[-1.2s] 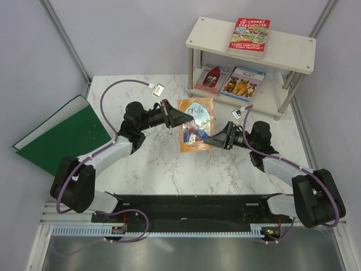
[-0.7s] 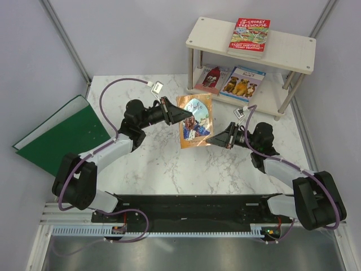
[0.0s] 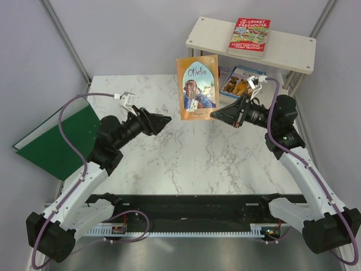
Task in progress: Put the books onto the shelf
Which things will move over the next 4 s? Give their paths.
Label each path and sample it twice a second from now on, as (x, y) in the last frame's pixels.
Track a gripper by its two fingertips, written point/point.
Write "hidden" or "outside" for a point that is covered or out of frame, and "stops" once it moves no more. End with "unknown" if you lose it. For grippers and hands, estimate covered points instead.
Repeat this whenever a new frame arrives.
orange Othello book: (199, 88) (226, 34) (250, 20) (255, 21) (253, 27) (250, 33) stops
robot's left gripper: (163, 115)/(171, 117) (162, 139)/(170, 140) (160, 146)/(168, 147) (160, 148)/(167, 149) (160, 151)/(167, 151) (160, 152)/(167, 152) (161, 152)/(167, 152) (160, 153)/(168, 153) (159, 151)/(168, 150)
robot's right gripper: (212, 113)/(212, 113) (236, 52)/(236, 52) (252, 39)/(252, 39) (257, 40)/(257, 40) (259, 44)/(259, 44) (257, 46)/(258, 49) (259, 39)/(260, 49) (271, 52)/(279, 62) (261, 110)/(277, 119)

